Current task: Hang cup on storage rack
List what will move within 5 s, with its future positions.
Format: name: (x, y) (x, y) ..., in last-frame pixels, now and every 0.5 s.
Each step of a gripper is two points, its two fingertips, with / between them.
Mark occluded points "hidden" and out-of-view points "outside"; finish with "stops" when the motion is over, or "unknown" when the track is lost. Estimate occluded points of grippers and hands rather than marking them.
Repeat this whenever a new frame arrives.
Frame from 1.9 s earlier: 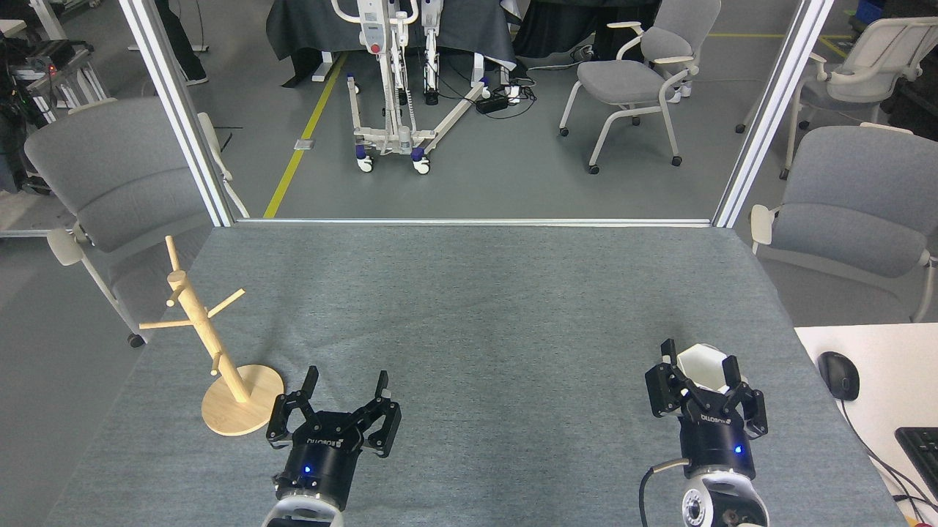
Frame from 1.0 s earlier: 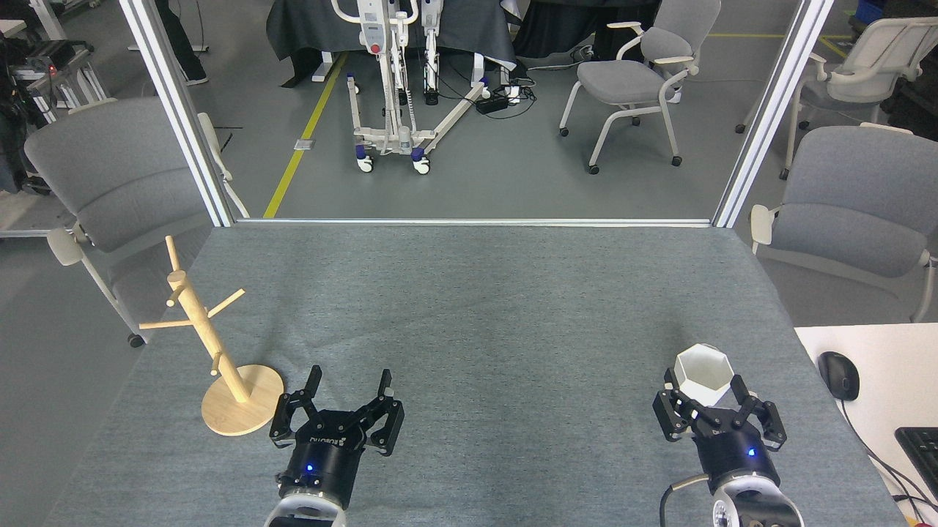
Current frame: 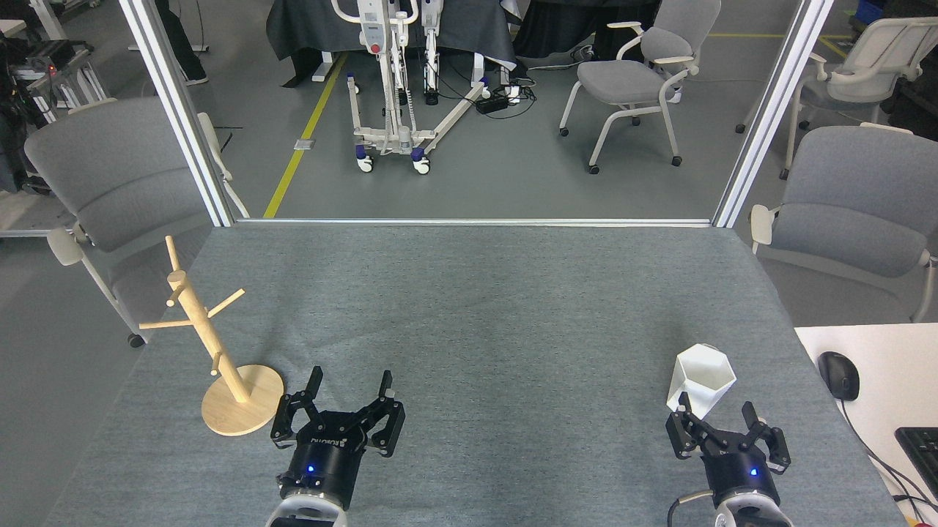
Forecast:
white hexagonal cup: (701, 381) (701, 381) (701, 381) (701, 381) (701, 381) (699, 376) (723, 285) (655, 286) (597, 308) (551, 331) (541, 343)
robot's left gripper: (325, 367)/(388, 371) (326, 369)/(389, 374) (327, 373)/(390, 377) (328, 378)/(390, 382) (328, 378)/(390, 382) (327, 378)/(389, 381) (331, 371)/(394, 377) (477, 377)/(525, 427) (531, 337)/(573, 389) (529, 333)/(573, 380) (557, 354)/(557, 354)
robot's right gripper: (746, 407)/(687, 399) (745, 391)/(686, 385) (740, 383)/(682, 377) (738, 374)/(681, 370) (730, 367)/(676, 364) (709, 360)/(683, 360) (737, 269)/(708, 267) (674, 260)/(643, 254) (610, 302)/(579, 296) (566, 316)/(536, 313) (551, 337)/(520, 332)

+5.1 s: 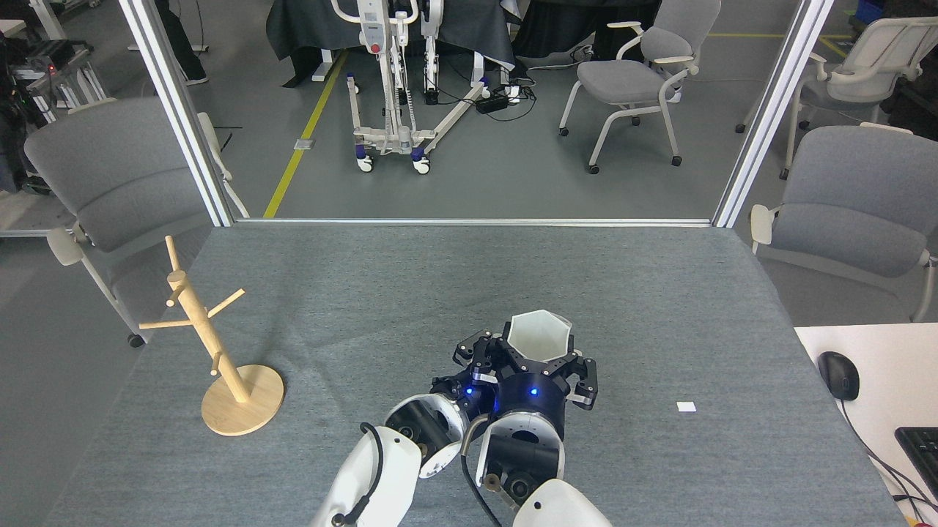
white hexagonal cup: (538, 347) (533, 341) (529, 363) (519, 375) (331, 422) (131, 444) (56, 373) (95, 352) (142, 348) (172, 354) (188, 358)
robot's left gripper: (556, 356)/(556, 356) (552, 356)/(552, 356) (545, 370)/(545, 370) (538, 384)/(538, 384) (357, 427)/(357, 427) (153, 446)/(153, 446) (74, 370)/(74, 370) (113, 348)/(113, 348) (151, 346)/(151, 346) (139, 352)/(205, 370) (178, 378)/(241, 394)
robot's right gripper: (555, 340)/(515, 333) (561, 333)/(494, 319) (551, 321)/(484, 304) (669, 257)/(604, 240) (740, 355)/(679, 357) (723, 363)/(663, 366) (716, 358)/(656, 361) (724, 355)/(663, 356) (728, 345)/(667, 344) stops

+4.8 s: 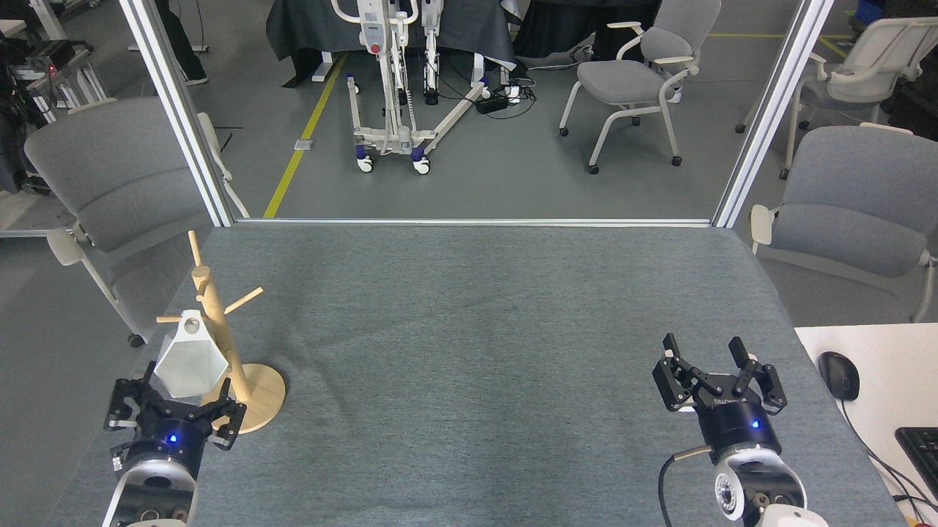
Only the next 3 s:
robot's left gripper: (164, 364)/(230, 380) (191, 409)/(251, 425) (314, 372)/(371, 385) (382, 292)/(442, 306) (376, 324)/(436, 336) stops

